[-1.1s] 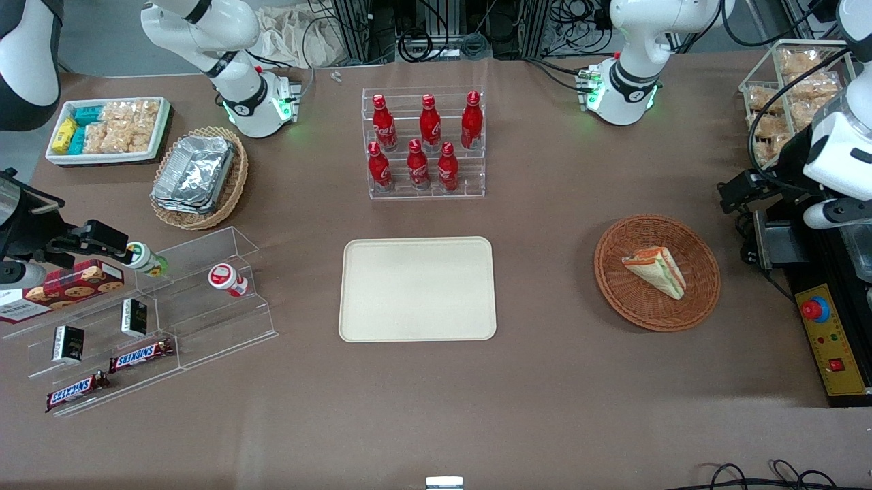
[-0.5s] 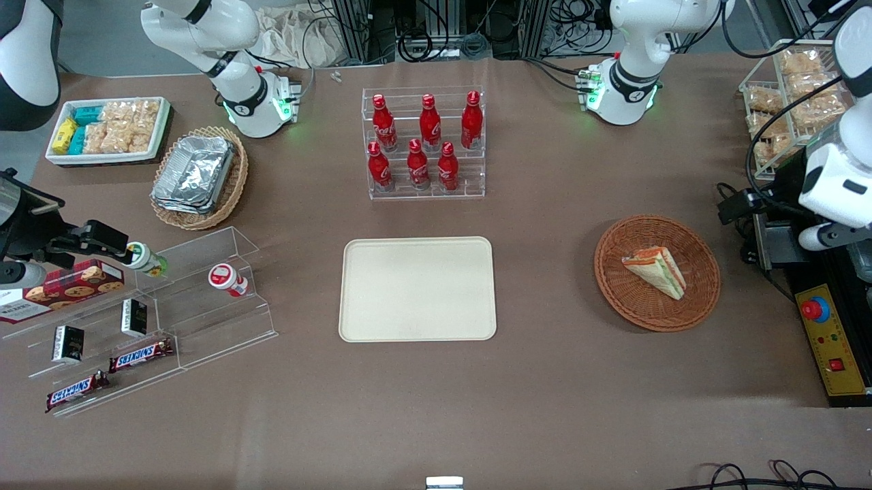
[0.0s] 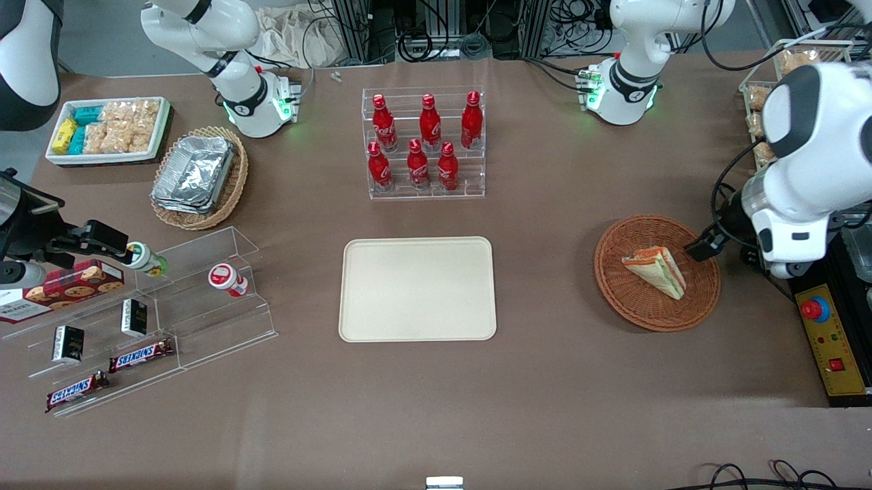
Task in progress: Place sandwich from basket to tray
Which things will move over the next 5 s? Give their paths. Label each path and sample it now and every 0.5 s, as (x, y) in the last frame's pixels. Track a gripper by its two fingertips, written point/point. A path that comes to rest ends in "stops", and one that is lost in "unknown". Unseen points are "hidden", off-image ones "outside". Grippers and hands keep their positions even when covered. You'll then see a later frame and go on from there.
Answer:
triangular sandwich: (657, 271) (657, 271) (657, 271) (657, 271) (657, 271) (657, 271) (674, 258) (692, 245) (692, 235) (582, 244) (487, 255)
gripper: (691, 252)/(719, 219) (675, 266)/(694, 232) (659, 270)/(676, 238) (652, 278)/(668, 248) (652, 281)/(667, 251) (651, 277)/(660, 261) (654, 268)/(658, 262) (689, 243)/(693, 238) (682, 221)/(690, 217) (547, 206)/(555, 205) (478, 240)/(485, 240)

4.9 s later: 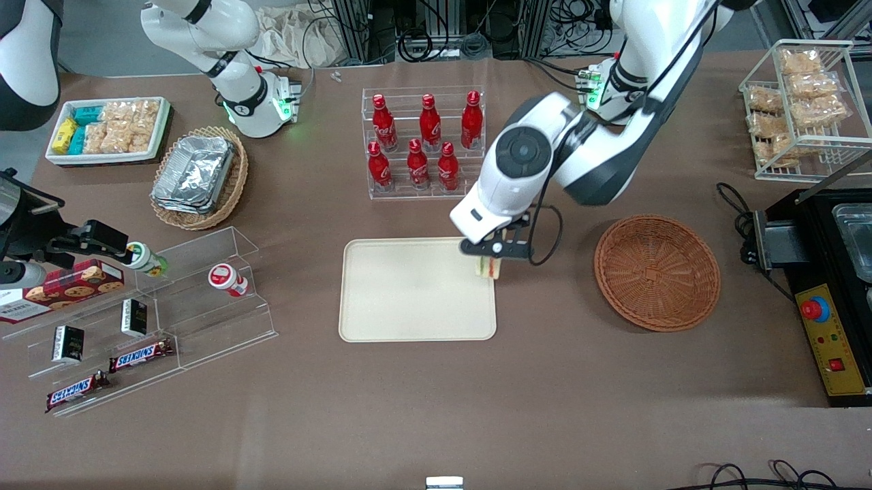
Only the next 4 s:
triangular sandwich: (488, 252) (481, 272) (476, 278) stops
gripper: (483, 232)/(490, 233) (475, 259)/(481, 259) (467, 262)/(473, 262) (470, 271)/(477, 271) (462, 275)/(489, 274) (494, 280)/(536, 274) (558, 231)/(608, 221) (632, 218)/(685, 211) (666, 201)/(720, 194)

